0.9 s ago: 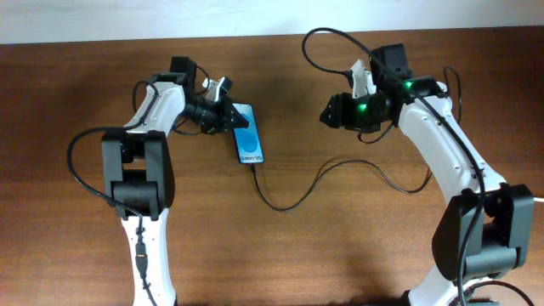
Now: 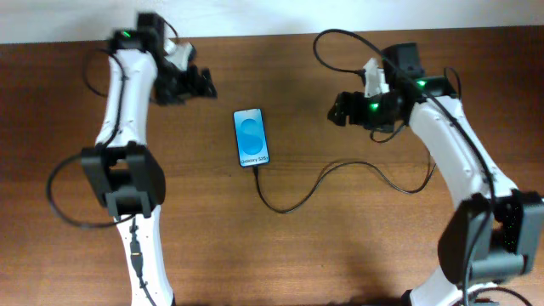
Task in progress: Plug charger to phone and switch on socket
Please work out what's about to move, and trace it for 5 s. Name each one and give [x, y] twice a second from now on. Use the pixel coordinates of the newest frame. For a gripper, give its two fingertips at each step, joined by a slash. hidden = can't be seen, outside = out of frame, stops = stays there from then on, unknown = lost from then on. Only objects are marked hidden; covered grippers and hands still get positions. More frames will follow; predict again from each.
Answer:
robot's left gripper: [190, 106]/[219, 99] [128, 50]/[169, 44] stops
robot's right gripper: [330, 116]/[360, 121] [503, 79]/[539, 104] [492, 92]/[522, 117] [463, 113]/[494, 136] [451, 112]/[480, 133] [449, 114]/[477, 136] [466, 109]/[496, 134] [440, 56]/[489, 59] [364, 125]/[416, 111] [377, 154]/[435, 140] [382, 150]/[441, 136]

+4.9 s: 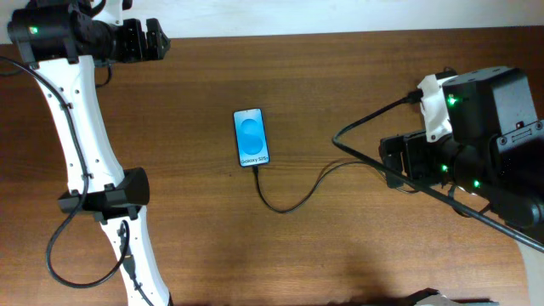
robot's left gripper: [128, 50]/[169, 44] [128, 50]/[169, 44] [128, 50]/[169, 44] [128, 50]/[169, 44] [128, 50]/[169, 44] [128, 39]/[169, 34] [121, 71]/[170, 73] [122, 178]/[173, 178] [129, 194]/[176, 195] stops
robot's right gripper: [382, 151]/[440, 136] [404, 84]/[470, 79] [418, 139]/[471, 143] [392, 180]/[437, 184] stops

